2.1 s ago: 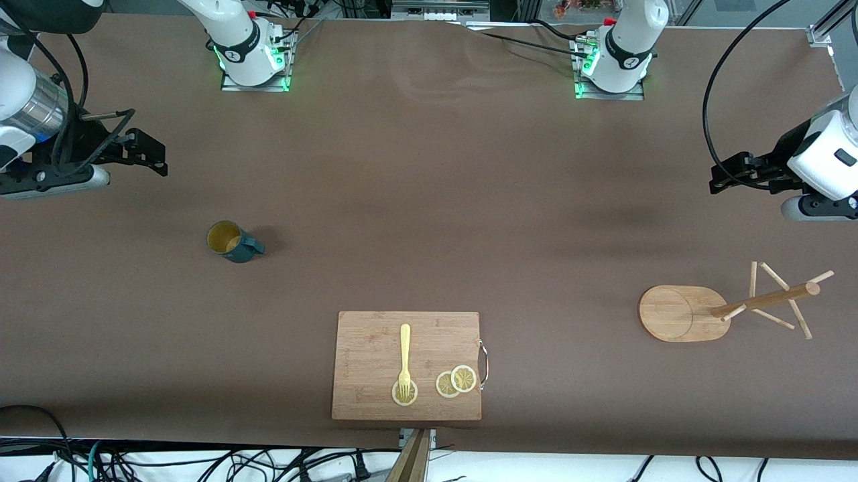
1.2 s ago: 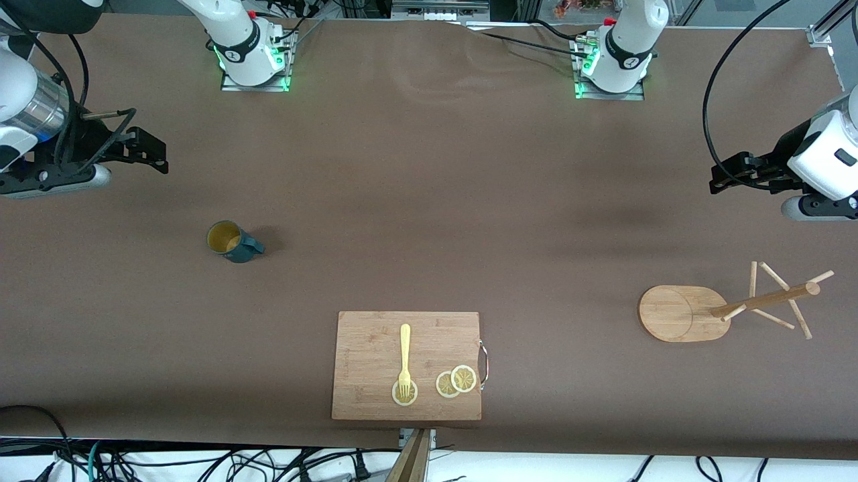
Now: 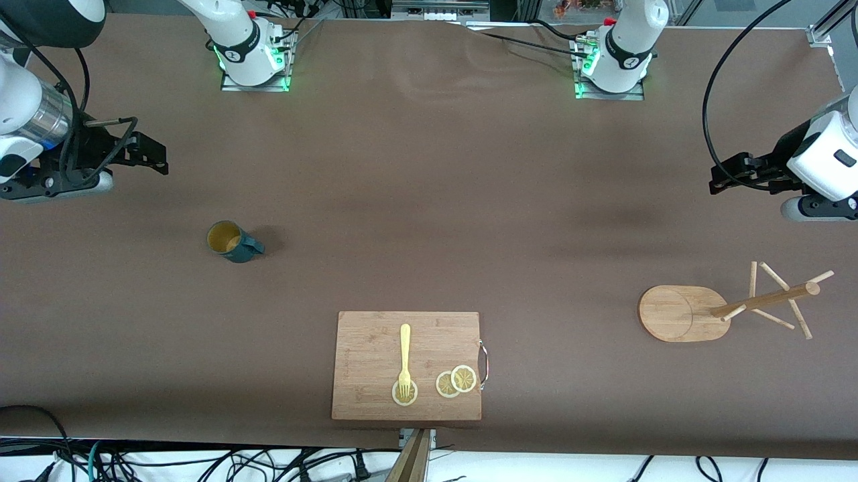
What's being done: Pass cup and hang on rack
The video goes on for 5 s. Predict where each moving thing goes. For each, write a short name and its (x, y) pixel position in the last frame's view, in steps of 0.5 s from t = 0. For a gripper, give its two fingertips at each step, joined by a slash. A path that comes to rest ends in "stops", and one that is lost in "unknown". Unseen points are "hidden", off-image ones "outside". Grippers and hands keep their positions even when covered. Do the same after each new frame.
robot's right gripper: (112, 177)/(163, 170) (112, 177)/(163, 171) (113, 177)/(164, 171) (112, 177)/(163, 171) (111, 177)/(162, 171) (116, 183)/(165, 177) (148, 214)/(191, 209) (173, 239)/(212, 234) (179, 239)/(215, 235) (191, 240)/(218, 237) (205, 239)/(212, 238)

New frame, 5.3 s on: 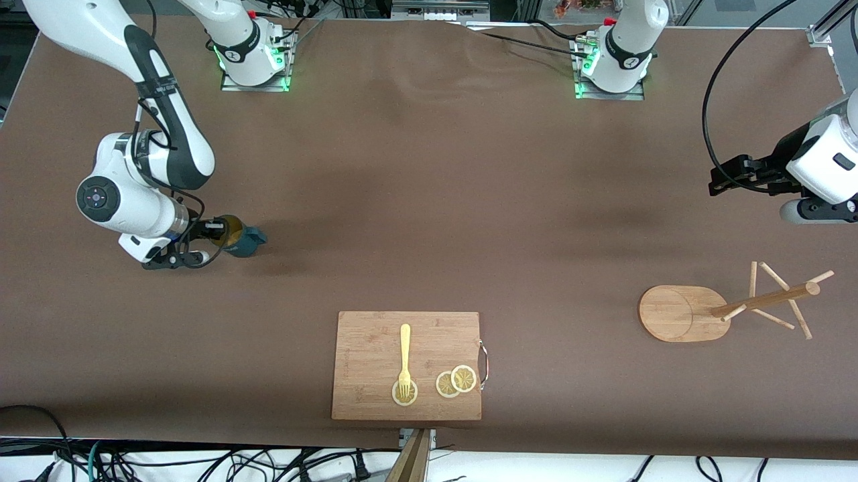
teal mug with yellow interior: (237, 237) (299, 222) (407, 197) (467, 190) (485, 191) (489, 195) stops
robot's left gripper: (713, 189)/(766, 189) (714, 190)/(768, 189) (711, 191)/(764, 191) (709, 194)/(761, 194) (713, 190)/(759, 209) (679, 178)/(707, 211) (641, 180)/(657, 218) (606, 183)/(615, 220) (566, 182)/(572, 218) (546, 184)/(549, 219) (535, 189)/(538, 222)
robot's right gripper: (213, 236)/(215, 236) (267, 225)/(269, 224) (383, 198)/(385, 197) (456, 188)/(457, 188) (474, 187)/(475, 187) (472, 194)/(474, 194) (463, 195)/(483, 195) (447, 193)/(473, 195) (345, 212)/(388, 220) (223, 209)/(272, 218) (117, 164)/(169, 166)

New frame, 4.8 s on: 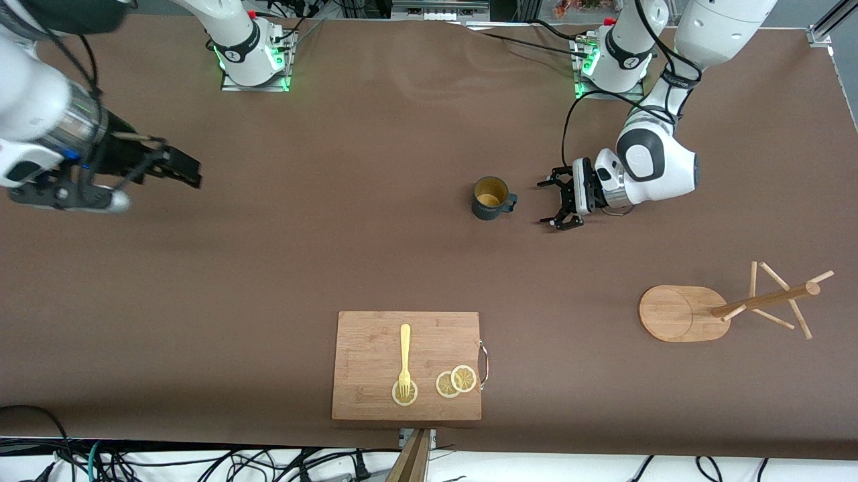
teal mug with yellow interior: (492, 198) (492, 198) (492, 198) (492, 198) (492, 198) (492, 198) (492, 198) (491, 197) (490, 196) (501, 211) (534, 222)
robot's left gripper: (538, 187)/(541, 220) (525, 189)/(529, 221) (517, 187)/(520, 218) (512, 185)/(515, 217) (507, 186)/(510, 217) (506, 185)/(509, 216) (503, 187)/(506, 216) (500, 194)/(502, 210) (500, 198)/(501, 205) (509, 210)/(511, 217) (539, 213)/(542, 221)
robot's right gripper: (147, 180)/(199, 185) (90, 158)/(142, 159) (70, 148)/(122, 147) (65, 149)/(119, 148) (58, 150)/(113, 148) (75, 160)/(130, 157) (77, 154)/(131, 152) stops

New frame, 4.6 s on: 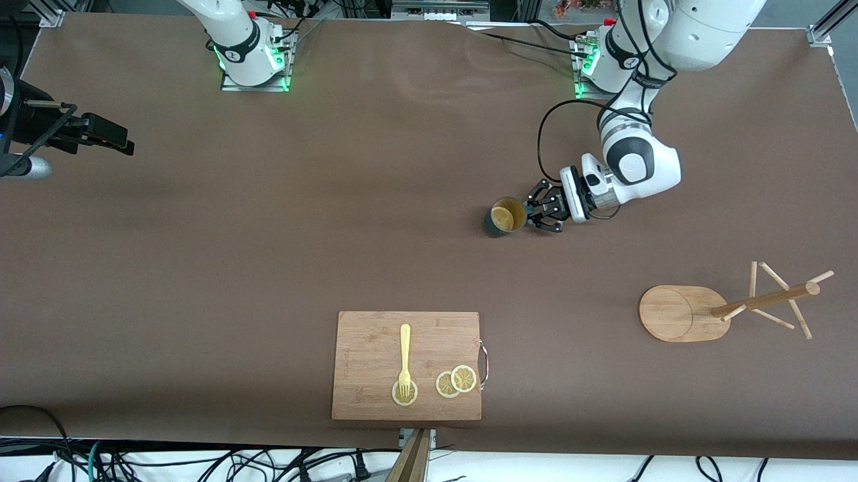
teal mug with yellow interior: (505, 217) (546, 224) (613, 225) (661, 226) (705, 228) (720, 236) (735, 245) (747, 253) (751, 259) (755, 264) (755, 271)
robot's left gripper: (515, 214)/(517, 221) (552, 210)/(555, 218) (616, 201)/(619, 208) (676, 193)/(677, 198) (702, 197)/(700, 199) (720, 206)/(715, 207) (737, 213)/(730, 214) (743, 223)/(735, 223) (747, 230)/(739, 231) (752, 233)/(743, 233) (756, 236)/(738, 237)

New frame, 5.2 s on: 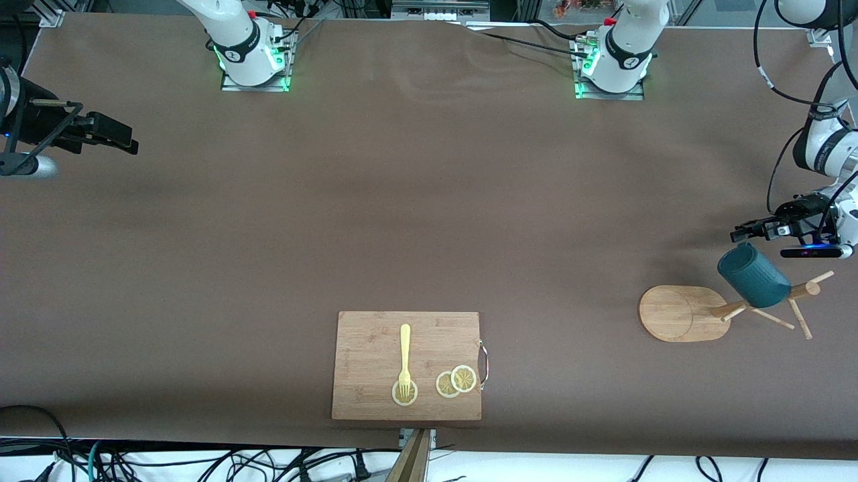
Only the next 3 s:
robot's left gripper: (764, 235)/(733, 237) (767, 223)/(728, 226) (764, 182)/(739, 188) (779, 158)/(778, 171) (750, 179)/(778, 192) (732, 210)/(780, 222) (731, 190)/(788, 199)

